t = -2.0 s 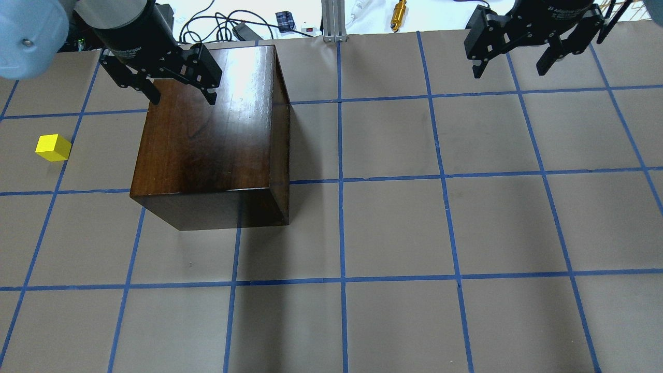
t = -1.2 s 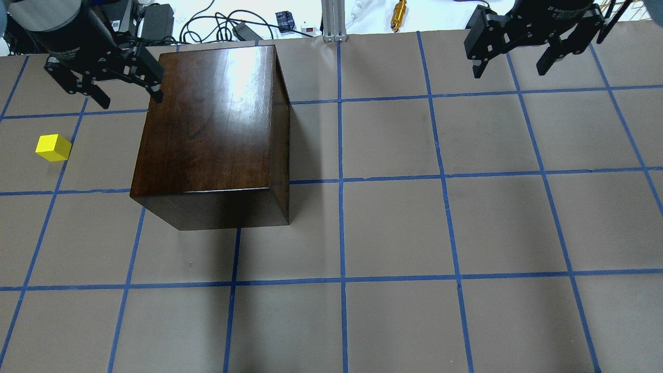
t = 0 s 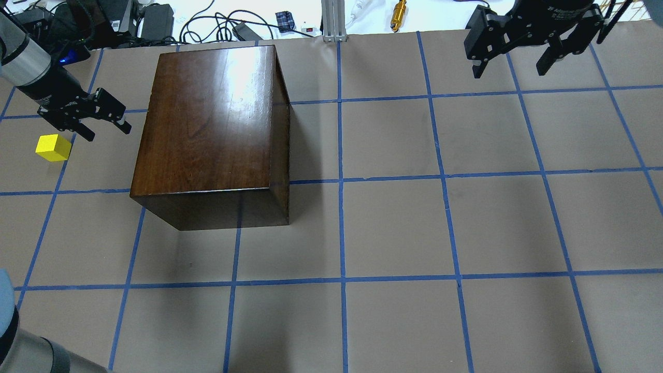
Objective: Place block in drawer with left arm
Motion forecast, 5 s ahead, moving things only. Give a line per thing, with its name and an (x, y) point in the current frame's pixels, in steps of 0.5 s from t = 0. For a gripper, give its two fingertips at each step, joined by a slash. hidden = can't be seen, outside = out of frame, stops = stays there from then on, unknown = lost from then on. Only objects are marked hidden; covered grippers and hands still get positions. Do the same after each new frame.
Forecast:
wooden drawer: hidden hidden hidden hidden hidden (163, 137) (156, 138) (138, 140) (125, 141) stops
robot's left gripper: (99, 139)/(133, 133) (115, 146)/(146, 138) (119, 150)/(149, 143) (122, 153)/(151, 146) (123, 154)/(152, 147) (109, 153)/(138, 146) (93, 156)/(122, 147) (75, 161)/(104, 151) (67, 164)/(95, 153) (58, 161)/(87, 149) (37, 148)/(68, 138)

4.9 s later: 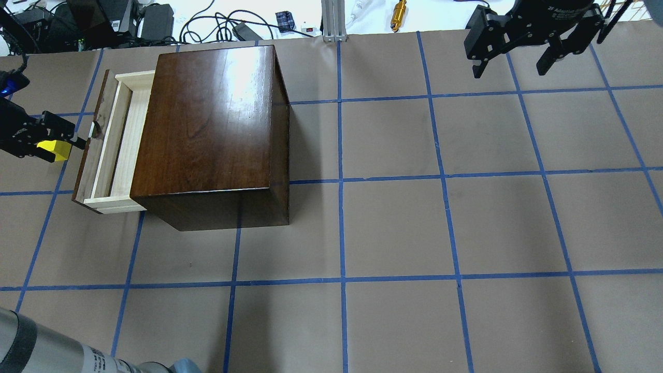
yellow block: (53, 147) (53, 147) (53, 147) (53, 147) (53, 147) (53, 147) (53, 147) (53, 147) (54, 147) (45, 140) (32, 127)
robot's left gripper: (45, 152)/(75, 141) (4, 139)/(36, 140) outside/(15, 145) (13, 118)/(15, 146) (33, 119)/(26, 149) (53, 124)/(42, 153) (57, 131)/(46, 160) (60, 136)/(50, 164) (61, 143)/(55, 159) (54, 138)/(49, 155) (35, 114)/(29, 132)

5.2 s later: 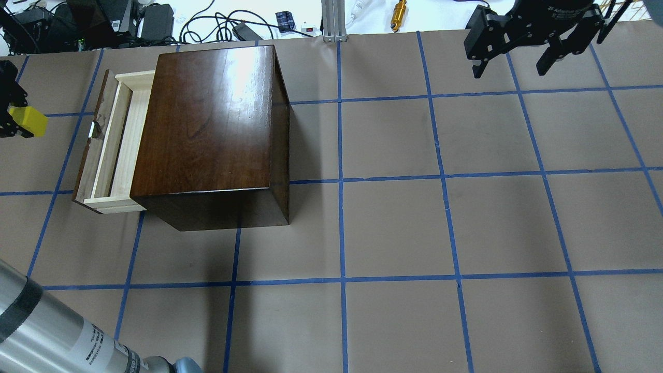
yellow block: (28, 121) (76, 100) (111, 107) (126, 118) (127, 125) (127, 128) (126, 131) (126, 135) stops
robot's left gripper: (39, 104)/(32, 123) (87, 89)/(79, 108) (126, 108)/(119, 127) (136, 118)/(128, 137) (136, 121)/(129, 140) (132, 124)/(124, 142) (134, 128)/(127, 146) (132, 131)/(125, 151) (129, 123)/(119, 151) (113, 107)/(108, 135) (124, 101)/(136, 129)

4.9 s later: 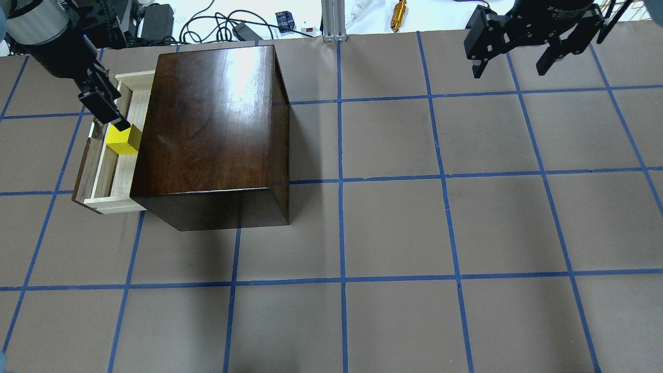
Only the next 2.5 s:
robot's left gripper: (118, 100)/(126, 129) (149, 110)/(177, 131) (168, 121)/(215, 129) (176, 99)/(226, 100) (170, 98)/(220, 98) (169, 101)/(218, 101)

